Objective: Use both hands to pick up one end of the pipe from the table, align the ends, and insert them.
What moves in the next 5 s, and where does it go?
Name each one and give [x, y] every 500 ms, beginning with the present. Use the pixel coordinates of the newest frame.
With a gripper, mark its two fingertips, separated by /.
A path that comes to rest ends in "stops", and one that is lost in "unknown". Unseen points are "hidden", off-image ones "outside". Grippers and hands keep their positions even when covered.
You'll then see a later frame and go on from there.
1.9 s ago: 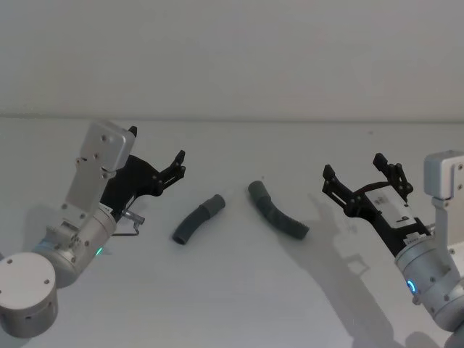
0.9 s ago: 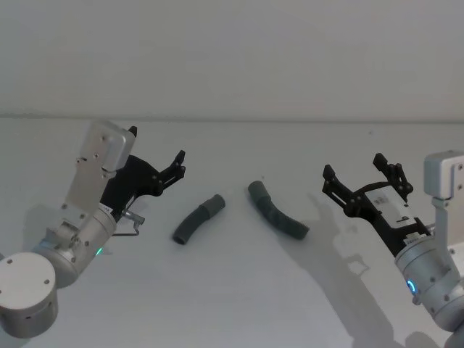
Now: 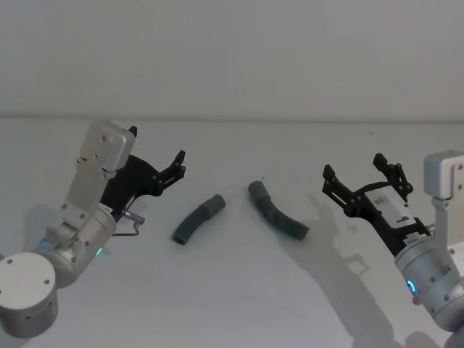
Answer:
robot's left gripper: [136, 128]/[182, 153] [136, 128]/[182, 153] [136, 128]/[182, 153] [136, 128]/[182, 153] [159, 134]/[202, 160] [172, 146]/[213, 171] [177, 164]/[215, 190] [185, 174]/[221, 202] [186, 179]/[220, 207] [188, 184]/[221, 211] [194, 187]/[226, 215]
robot's right gripper: [327, 169]/[375, 157] [327, 169]/[375, 157] [327, 169]/[375, 157] [327, 169]/[375, 157] [314, 177]/[358, 161] [294, 184]/[335, 167] [272, 193]/[311, 177] [255, 201]/[293, 184] [248, 206]/[285, 188] [247, 209]/[284, 192] [247, 214]/[284, 197]

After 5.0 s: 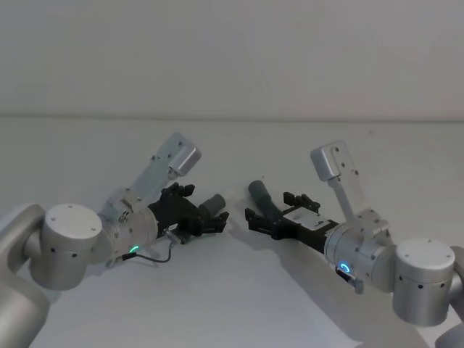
gray hose with white connector: [202, 215] [202, 215] [202, 215] [202, 215] [202, 215] [202, 214] [202, 213] [203, 207] [204, 201] [205, 186] [207, 169]
gray corrugated hose: [275, 213] [275, 213] [274, 213] [273, 212] [269, 214] [266, 215] [266, 215] [268, 209] [270, 203] [280, 203] [292, 204]
robot's left gripper: [194, 187]/[226, 215] [193, 191]/[225, 218] [190, 193]/[222, 221] [189, 195]/[221, 222] [189, 195]/[221, 222] [193, 198]/[217, 219] [199, 204]/[210, 213] [199, 204]/[210, 213] [201, 194]/[211, 204] [204, 174]/[214, 186] [207, 157]/[215, 171]
robot's right gripper: [247, 214]/[284, 197] [246, 217]/[283, 200] [243, 220]/[279, 202] [245, 218]/[277, 202] [253, 213]/[269, 205] [257, 212]/[266, 207] [257, 212]/[266, 207] [257, 212]/[266, 207] [259, 202]/[269, 197] [272, 190]/[282, 182] [284, 203]/[293, 192]

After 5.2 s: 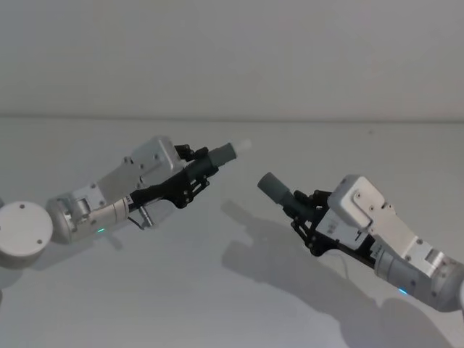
gray hose with white connector: [208, 162] [209, 154] [210, 146] [209, 147] [209, 148] [207, 152] [203, 159] [201, 166] stops
gray corrugated hose: [297, 204] [294, 200] [291, 196] [296, 206] [302, 209] [307, 198] [306, 195] [306, 201] [314, 205] [317, 187] [310, 183]
robot's left gripper: [208, 151]/[216, 166] [210, 140]/[216, 158] [211, 135]/[215, 154] [209, 136]/[212, 155] [209, 137]/[211, 156] [208, 138]/[210, 157] [203, 152]/[205, 170] [201, 156]/[203, 175] stops
robot's right gripper: [287, 209]/[295, 198] [286, 209]/[294, 197] [281, 202]/[289, 189] [285, 212]/[291, 199] [295, 220]/[301, 206] [300, 205]/[306, 191] [300, 198]/[305, 184] [297, 212]/[301, 197] [308, 217]/[311, 202] [313, 194]/[316, 178] [305, 191]/[307, 175]

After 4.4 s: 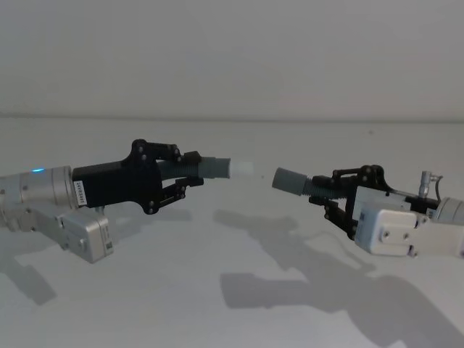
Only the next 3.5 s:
gray corrugated hose: [319, 188] [311, 184] [304, 181] [298, 177] [297, 173] [295, 170] stops
robot's right gripper: [313, 198]/[316, 183] [306, 191]/[309, 175] [298, 189]/[299, 173] [293, 189]/[294, 173] [292, 187]/[293, 171] [291, 181]/[292, 165] stops

